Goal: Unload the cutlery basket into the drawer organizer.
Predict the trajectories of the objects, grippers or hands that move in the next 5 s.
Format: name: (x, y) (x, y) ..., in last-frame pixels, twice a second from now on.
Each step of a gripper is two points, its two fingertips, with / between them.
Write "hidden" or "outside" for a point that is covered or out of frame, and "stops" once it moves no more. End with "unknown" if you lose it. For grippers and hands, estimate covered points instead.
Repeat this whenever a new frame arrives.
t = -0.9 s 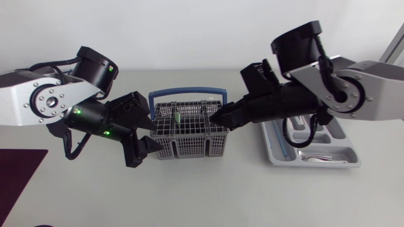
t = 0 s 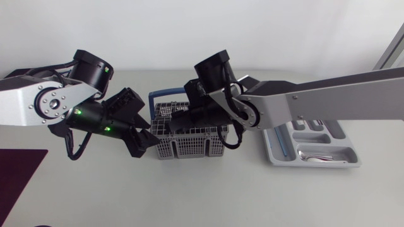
light green spoon: hidden hidden (179, 127) (179, 127) (179, 127) (179, 123) (179, 116) (184, 104) (215, 97) (269, 108) (302, 129)
robot's right gripper: (172, 122)/(184, 118) (171, 117)/(181, 115) (174, 114)/(176, 113) (174, 113)/(174, 113) (171, 112)/(171, 112) (168, 105)/(168, 105) (166, 95)/(166, 95) (166, 82)/(166, 82) (212, 73)/(212, 73) (273, 87)/(273, 87) (310, 122)/(310, 122)

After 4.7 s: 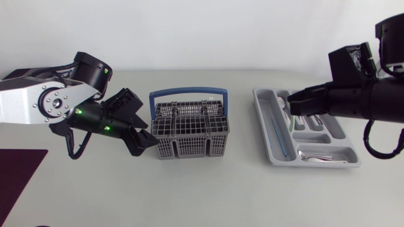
light green spoon: (293, 116) (309, 138) (322, 156) (325, 158) stops
robot's left gripper: (147, 131)/(161, 151) (147, 131)/(160, 151) (147, 131)/(160, 151) (147, 131)/(160, 151) (143, 131)/(157, 151) (144, 132)/(158, 152) (147, 131)/(160, 149) (146, 129)/(160, 146) (143, 126)/(157, 144) (120, 120)/(138, 138) (93, 121)/(116, 139)
robot's right gripper: (290, 102)/(290, 102) (318, 127)/(318, 127) (315, 144)/(315, 144) (307, 148)/(319, 144) (267, 129)/(282, 121) (231, 132)/(244, 125) (227, 131)/(240, 124) (226, 132)/(239, 125) (230, 126)/(249, 116) (260, 121)/(288, 109) (297, 123)/(328, 113)

